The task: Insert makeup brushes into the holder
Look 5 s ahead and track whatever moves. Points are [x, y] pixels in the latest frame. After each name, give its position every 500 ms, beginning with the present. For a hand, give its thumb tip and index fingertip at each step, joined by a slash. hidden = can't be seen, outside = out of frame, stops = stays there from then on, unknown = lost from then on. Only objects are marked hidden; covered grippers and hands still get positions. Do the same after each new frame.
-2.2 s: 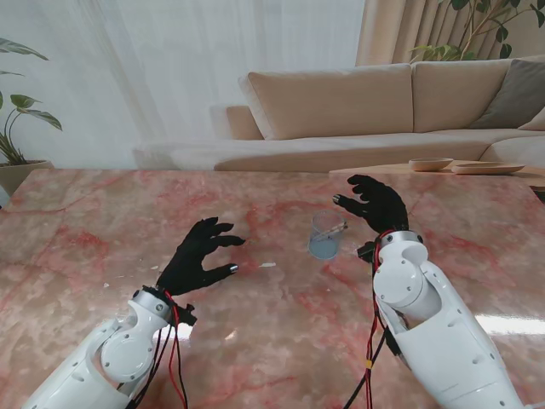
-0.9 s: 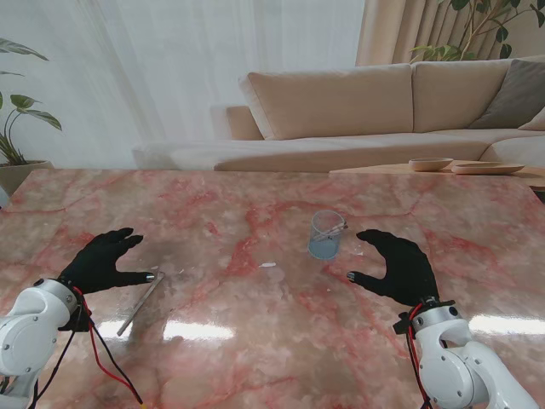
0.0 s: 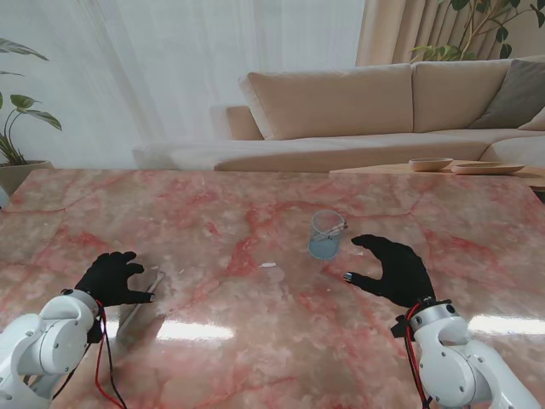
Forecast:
pale slim makeup brush: [141, 303] [141, 303] [144, 304] [150, 306] [148, 305] [147, 305] [146, 304] [146, 304] [147, 304] [152, 305] [162, 300]
left hand: [153, 297]/[143, 270] [156, 297]/[150, 278] [166, 295]/[166, 283] [175, 300]/[182, 291] [170, 304]/[176, 294] [167, 306]/[170, 297] [166, 305]/[168, 299] [166, 305]/[169, 299] [167, 305]/[170, 300] [172, 305]/[174, 299] [180, 297]/[182, 291]
right hand: [345, 276]/[352, 240] [341, 274]/[347, 239] [338, 272]/[345, 238] [337, 271]/[345, 238] [337, 270]/[345, 238] [337, 269]/[344, 238] [336, 268]/[343, 238] [336, 267]/[344, 237] [338, 264]/[345, 235] [340, 263]/[347, 234] [336, 266]/[343, 236]

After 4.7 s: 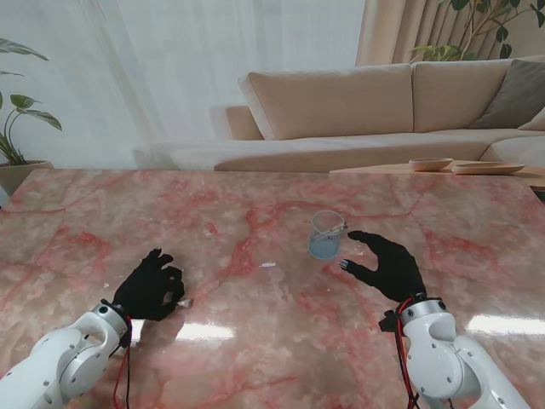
pale slim makeup brush: [157, 305] [166, 296] [185, 289] [209, 285] [221, 283] [228, 281] [233, 281] [236, 280] [237, 281] [239, 282] [244, 280]
left hand: [175, 305]/[177, 299] [184, 290]/[186, 285] [199, 280]/[201, 275] [220, 273]/[221, 268] [228, 272]/[229, 267] [234, 271]/[234, 265] [237, 271]/[238, 265] [239, 271]/[241, 264] [240, 271]/[241, 264] [240, 271]/[243, 265] [241, 271]/[247, 260]
right hand: [341, 263]/[348, 234] [332, 268]/[338, 238] [313, 279]/[318, 250] [283, 294]/[284, 263] [248, 296]/[251, 268] [234, 292]/[241, 263] [233, 297]/[242, 268] [231, 299]/[242, 273] [229, 293]/[240, 276] [228, 289]/[238, 279] [234, 286]/[241, 273]

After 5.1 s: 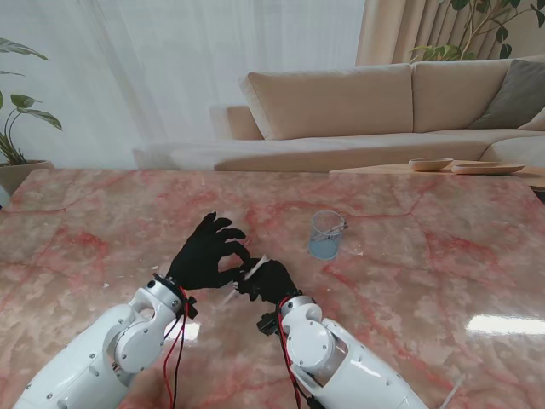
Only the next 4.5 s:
pale slim makeup brush: [245, 279] [261, 268] [309, 226] [338, 201] [342, 200] [339, 207] [332, 223] [330, 227] stops
left hand: [242, 271]/[248, 258] [224, 262]/[230, 234] [222, 263]/[227, 237] [221, 266]/[227, 239] [221, 268]/[227, 243] [222, 270]/[229, 246] [222, 272]/[229, 248] [227, 273]/[231, 242] [232, 274]/[233, 234] [235, 274]/[234, 230]
right hand: [235, 285]/[242, 272] [249, 273]/[252, 264] [295, 232]/[298, 224] [326, 206]/[330, 198] [333, 206]/[336, 197] [329, 212]/[332, 203] [324, 214]/[329, 199] [328, 231]/[334, 204] [334, 254]/[341, 211] [337, 266]/[345, 216]

